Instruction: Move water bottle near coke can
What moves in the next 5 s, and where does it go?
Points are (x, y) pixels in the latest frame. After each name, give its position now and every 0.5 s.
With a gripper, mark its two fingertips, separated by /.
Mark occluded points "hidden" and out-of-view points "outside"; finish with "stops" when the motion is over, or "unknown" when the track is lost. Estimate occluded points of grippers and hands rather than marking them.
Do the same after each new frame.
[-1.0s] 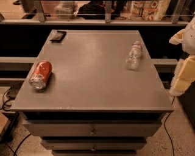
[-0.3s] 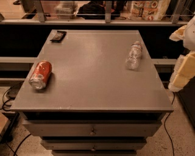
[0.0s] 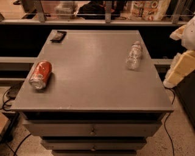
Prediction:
clear plastic water bottle: (134, 56) (134, 56) (134, 56) (134, 56) (134, 56) (134, 56) (134, 56) (129, 55) (122, 51) (114, 47) (104, 41)
robot gripper with yellow fingers: (167, 85)/(167, 79) (156, 76)/(157, 70) (147, 66)/(149, 61) (141, 64)/(143, 59) (134, 62)/(136, 57) (127, 62)/(131, 56) (123, 62)/(128, 55) (119, 63)/(125, 55) (121, 62)/(124, 55) (117, 59)/(120, 52) (111, 54)/(115, 47)

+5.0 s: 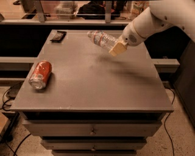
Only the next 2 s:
clear plastic water bottle: (104, 41) (99, 42) (88, 47) (78, 54) (68, 60)
robot gripper with yellow fingers: (111, 54)/(115, 47) (107, 56)/(111, 48) (98, 61)/(101, 53) (89, 67)/(92, 58) (80, 73)/(83, 64)

